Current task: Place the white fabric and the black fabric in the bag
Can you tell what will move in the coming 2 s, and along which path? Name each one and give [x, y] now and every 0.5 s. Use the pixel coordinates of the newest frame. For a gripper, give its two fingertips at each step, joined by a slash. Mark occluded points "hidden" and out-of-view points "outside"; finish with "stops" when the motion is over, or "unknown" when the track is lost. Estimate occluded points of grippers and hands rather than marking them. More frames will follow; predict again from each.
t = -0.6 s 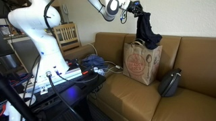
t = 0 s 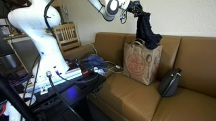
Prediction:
black fabric: [147, 33] [146, 34] [138, 36] [136, 39] [140, 48]
gripper: [146, 13]/[146, 13] [144, 15]/[144, 15] [132, 25]/[132, 25] [136, 26]/[136, 26] [140, 32]/[142, 29]

